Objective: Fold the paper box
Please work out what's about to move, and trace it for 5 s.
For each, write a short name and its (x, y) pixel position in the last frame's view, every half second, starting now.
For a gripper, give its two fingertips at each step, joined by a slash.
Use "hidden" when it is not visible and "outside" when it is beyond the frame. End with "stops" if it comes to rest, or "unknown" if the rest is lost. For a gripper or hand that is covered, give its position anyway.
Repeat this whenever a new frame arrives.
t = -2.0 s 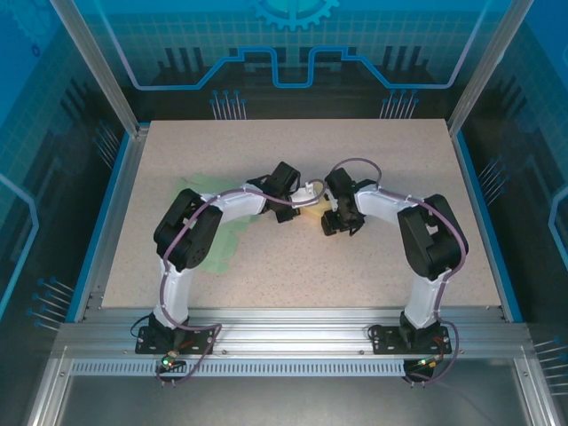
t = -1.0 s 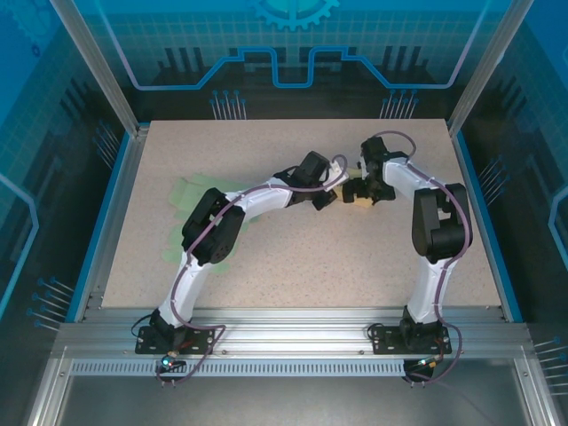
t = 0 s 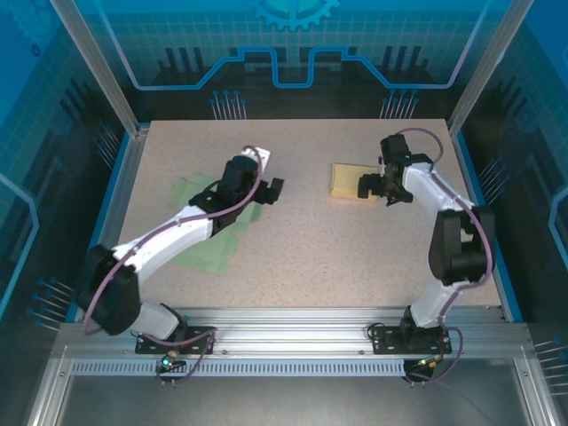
green paper box: (209, 221) (209, 221) (209, 221) (209, 226) (248, 227) (265, 226) (277, 225) (279, 225) (283, 222) (289, 227) (290, 231)
robot's left gripper: (245, 168)/(276, 180) (180, 216)/(215, 210) (168, 234)/(201, 225) (169, 237)/(201, 228) (190, 221)/(223, 218) (199, 188)/(229, 185) (237, 167)/(258, 182) (248, 171)/(262, 189) (257, 181)/(260, 185) (269, 193)/(269, 193) (273, 195)/(273, 196)
robot's right gripper: (365, 194)/(395, 197) (280, 210)/(301, 211) (250, 213)/(264, 213) (255, 209)/(258, 209) (286, 204)/(286, 204) (311, 192)/(312, 192) (316, 195)/(316, 195) (317, 196)/(317, 196) (318, 196)/(318, 195) (315, 199)/(332, 192) (345, 182)/(372, 187)

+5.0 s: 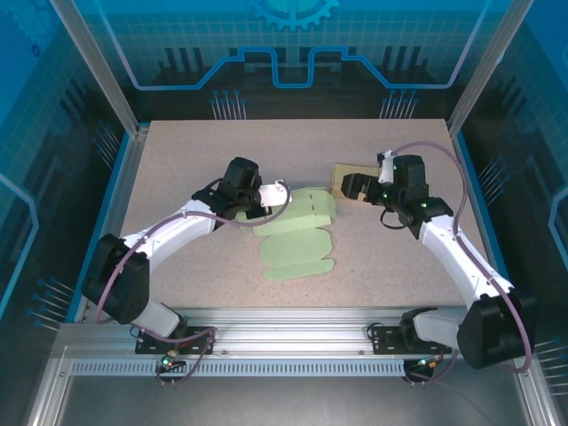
robot's right gripper: (345, 182)/(372, 187) (322, 181)/(341, 191) (308, 190)/(323, 207) (316, 180)/(325, 193) (320, 194)/(326, 201) (306, 197)/(315, 204) (329, 209)/(340, 215) (328, 217)/(339, 222) (320, 207)/(328, 211) (311, 206)/(316, 209) (322, 206)/(331, 211)

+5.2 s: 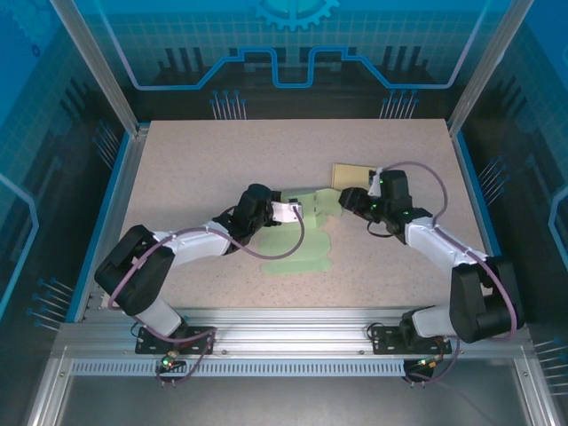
robot's left gripper: (280, 196)/(280, 197) (286, 192)/(286, 192) (286, 195)/(286, 195) (287, 193)/(287, 193) (287, 192)/(287, 192) (292, 192)/(292, 192) (292, 192)/(292, 193) (292, 192)/(292, 193) (295, 190)/(295, 196) (259, 163)/(287, 183) (206, 184)/(240, 182)
robot's right gripper: (340, 197)/(350, 203) (356, 192)/(364, 199) (339, 189)/(347, 194) (335, 197)/(343, 201) (330, 212)/(339, 215) (326, 215)/(336, 217) (325, 210)/(337, 211) (320, 202)/(332, 202) (323, 200)/(325, 200) (323, 201)/(325, 201) (332, 205)/(334, 205)

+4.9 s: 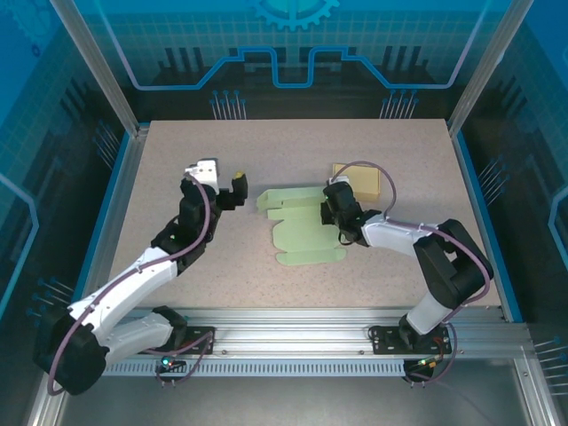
robot's left gripper: (203, 175)/(238, 174) (227, 207)/(255, 200) (240, 212)/(266, 205) (255, 211)/(280, 204) (250, 210)/(276, 203) (241, 234)/(267, 227) (261, 234)/(285, 229) (272, 218)/(295, 216) (280, 214)/(298, 213) (280, 213)/(298, 213) (243, 206)/(264, 207)
robot's right gripper: (331, 204)/(333, 204) (330, 213)/(331, 213) (330, 213)/(332, 213) (330, 213)/(331, 213) (330, 214)/(332, 214) (329, 213)/(331, 213) (329, 212)/(331, 212) (328, 213)/(330, 213) stops

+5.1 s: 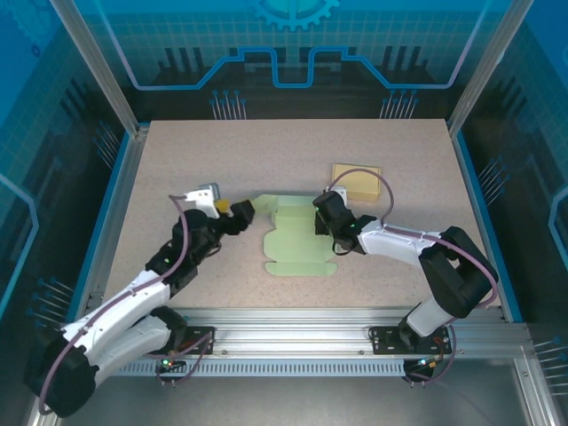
green paper box: (296, 233) (293, 236) (294, 237) (298, 239) (297, 238) (294, 236) (291, 234) (287, 231) (282, 229) stops
robot's left gripper: (228, 201)/(249, 200) (216, 199)/(234, 195) (240, 197)/(254, 195) (257, 210)/(270, 211) (254, 215)/(267, 216) (252, 223)/(266, 226) (263, 215)/(273, 219) (265, 207)/(267, 208) (258, 203)/(260, 203) (253, 202)/(255, 202) (246, 207)/(263, 206)
robot's right gripper: (326, 216)/(328, 216) (321, 218)/(323, 218) (319, 219)/(321, 219) (319, 218)/(321, 218) (319, 218)/(321, 218) (318, 218)/(319, 217) (316, 217)/(318, 217) (315, 218)/(316, 218) (309, 215)/(310, 215) (302, 213)/(304, 214) (304, 214)/(305, 214)

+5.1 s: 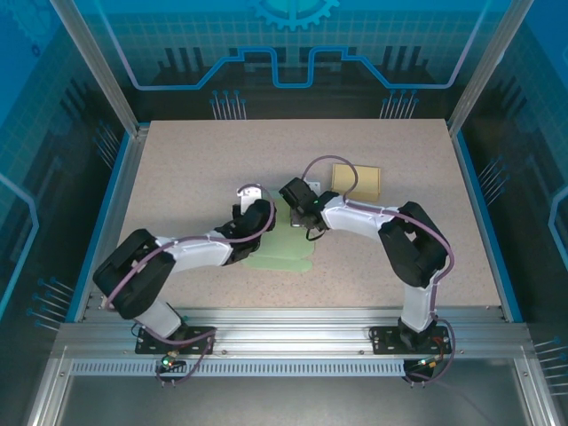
green paper box: (280, 231) (286, 236) (292, 230) (299, 223) (301, 219) (297, 220) (292, 223) (289, 225) (299, 225) (316, 226) (332, 226)
robot's left gripper: (246, 205)/(266, 204) (234, 205)/(262, 203) (227, 209)/(256, 205) (221, 212)/(249, 207) (222, 213)/(249, 209) (221, 212)/(249, 207) (215, 213)/(241, 207) (212, 217)/(232, 214) (233, 214)/(245, 214) (257, 235)/(268, 236) (294, 252)/(305, 255)
robot's right gripper: (305, 214)/(307, 214) (309, 219)/(311, 219) (309, 222)/(310, 222) (316, 215)/(318, 214) (316, 211)/(318, 210) (315, 210)/(316, 208) (298, 213)/(308, 198) (290, 192)/(311, 172) (340, 189)/(378, 183) (368, 209)/(400, 220) (356, 222)/(386, 231)

